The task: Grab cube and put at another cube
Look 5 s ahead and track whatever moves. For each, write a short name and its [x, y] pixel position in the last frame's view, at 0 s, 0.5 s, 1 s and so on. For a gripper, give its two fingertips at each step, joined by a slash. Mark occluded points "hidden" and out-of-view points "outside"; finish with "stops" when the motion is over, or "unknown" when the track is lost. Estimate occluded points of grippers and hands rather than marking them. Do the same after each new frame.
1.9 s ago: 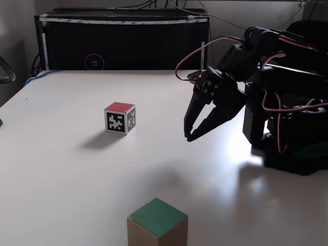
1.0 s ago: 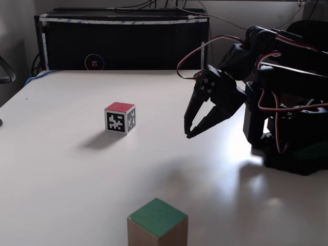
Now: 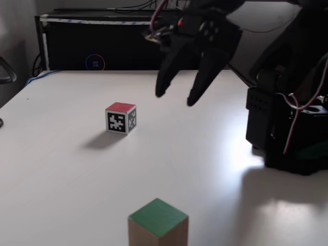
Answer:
green-topped wooden cube: [158, 234] [158, 234] [158, 234] [158, 234] [158, 234] [157, 234] [158, 233] [155, 213] [127, 124] [124, 90] [127, 71]
gripper: [187, 108]/[159, 102] [214, 140]/[184, 153] [193, 171]/[157, 193] [182, 190]/[143, 217] [174, 205]/[128, 237] [179, 223]/outside [173, 225]/outside [173, 225]/outside [141, 130]/[106, 132] [142, 78]/[116, 72] [145, 66]/[125, 60]

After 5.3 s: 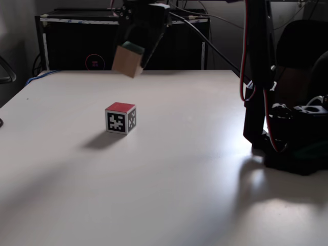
green-topped wooden cube: [129, 59] [125, 75] [122, 85] [121, 91] [121, 95] stops
gripper: [141, 69]/[121, 64] [139, 84]/[119, 81] [134, 94]/[115, 92] [134, 98]/[115, 97] [134, 99]/[112, 97] [134, 99]/[109, 98] [138, 72]/[109, 65] [162, 32]/[133, 9] [184, 63]/[169, 43] [179, 93]/[178, 91] [185, 136]/[184, 135]

